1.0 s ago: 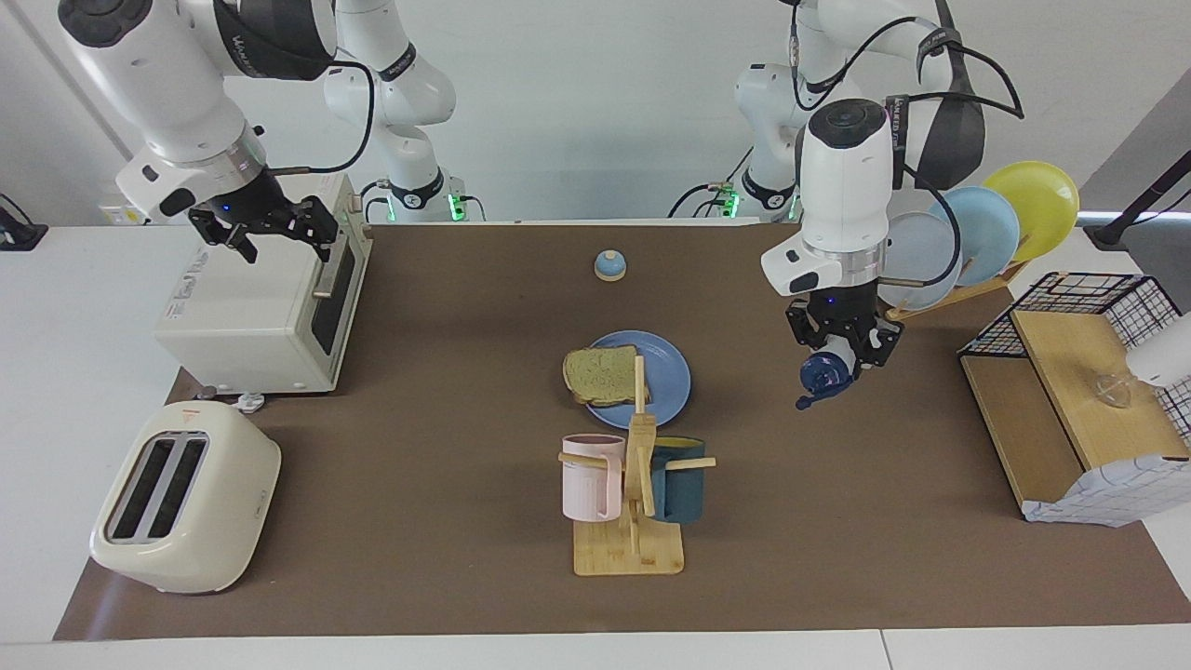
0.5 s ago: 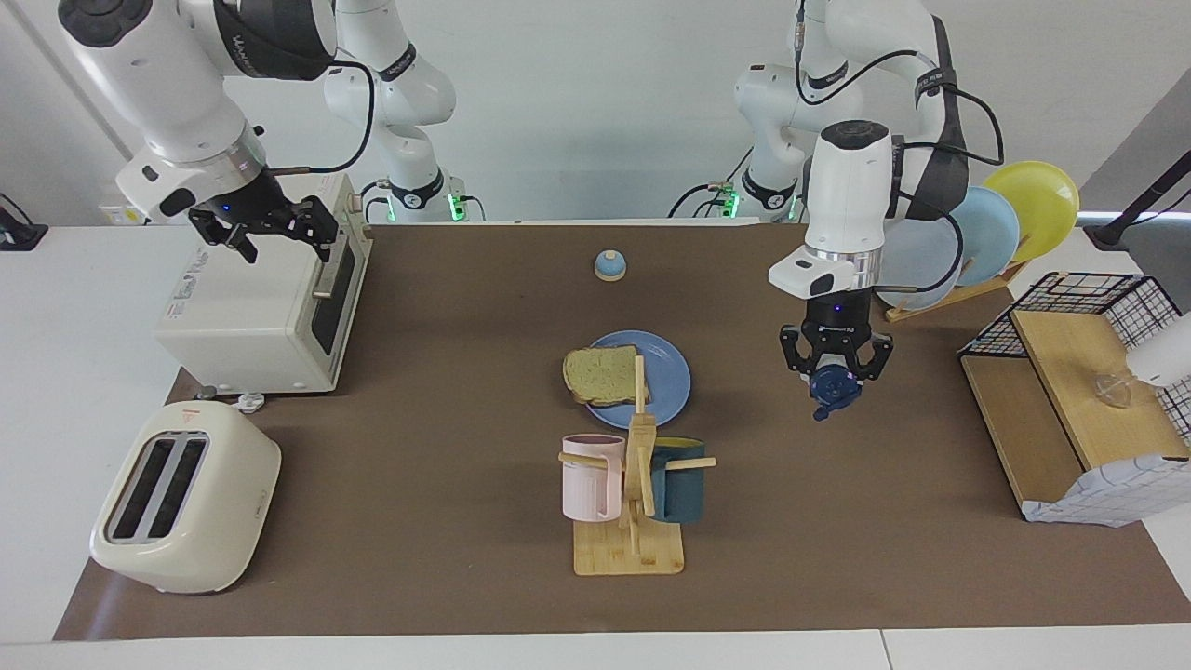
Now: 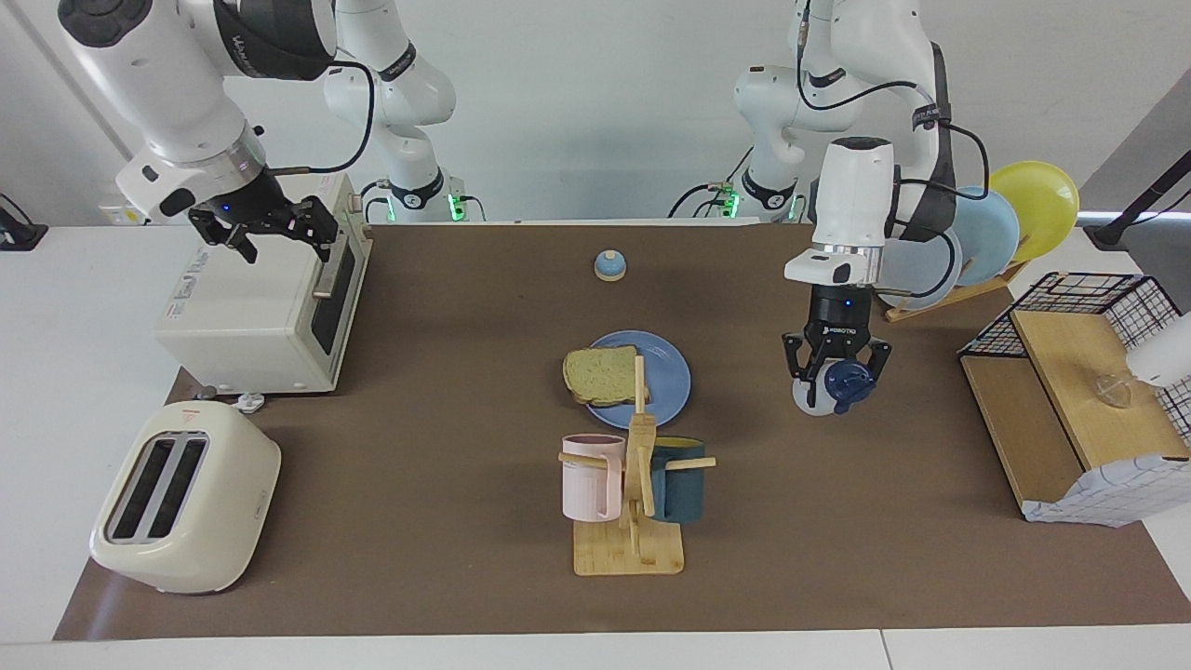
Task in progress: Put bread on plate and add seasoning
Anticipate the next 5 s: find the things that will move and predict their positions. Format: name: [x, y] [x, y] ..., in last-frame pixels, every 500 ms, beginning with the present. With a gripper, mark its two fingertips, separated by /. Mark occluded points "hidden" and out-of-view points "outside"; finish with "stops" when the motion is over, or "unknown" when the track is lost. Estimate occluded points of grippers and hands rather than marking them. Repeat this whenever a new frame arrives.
seasoning bottle with blue cap: [830, 387] [819, 399] [816, 412] [802, 435] [802, 435] [800, 430] stops
robot's left gripper: [816, 407]/[845, 409] [804, 419]/[832, 422] [803, 433]/[830, 437] [790, 454]/[816, 458] [790, 454]/[814, 458] [775, 443]/[827, 451] [771, 436]/[824, 444] [772, 417]/[826, 425] [772, 390]/[825, 399] [746, 349]/[800, 358] [725, 307]/[784, 314]

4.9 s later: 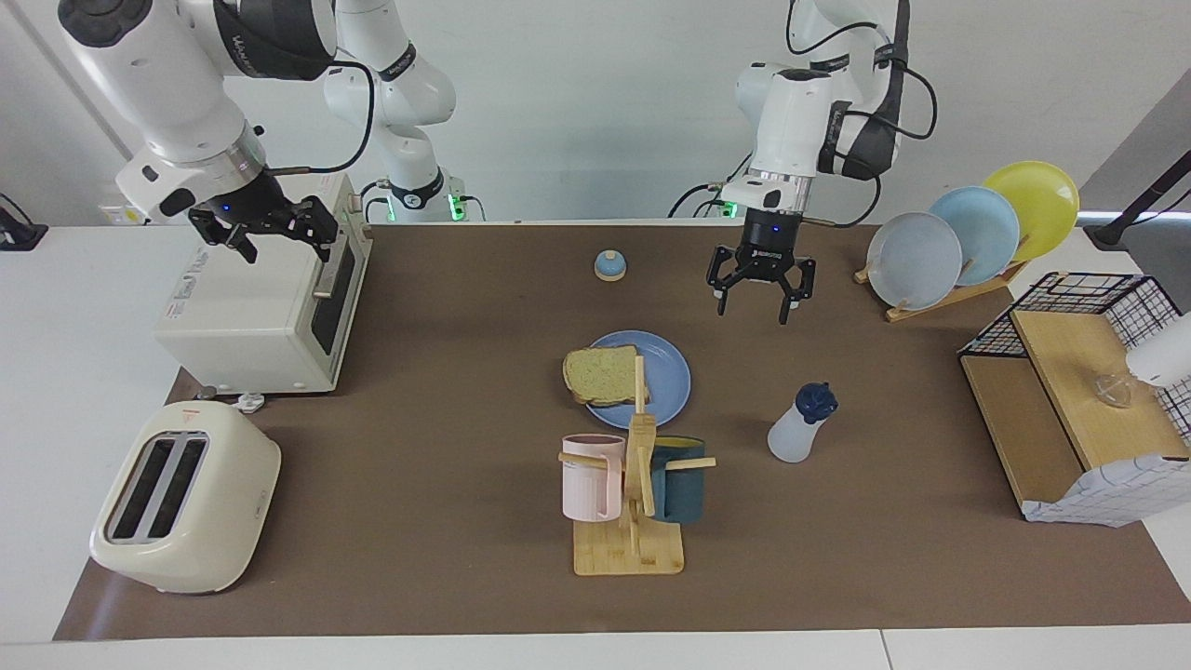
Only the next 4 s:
robot's left gripper: [725, 316]/[782, 324] [743, 277]/[805, 279] [808, 238]/[872, 237] [912, 212]/[976, 210] [905, 203]/[965, 201] [901, 207]/[962, 204] [920, 221]/[983, 217] [908, 243]/[969, 239] [912, 234]/[974, 231]

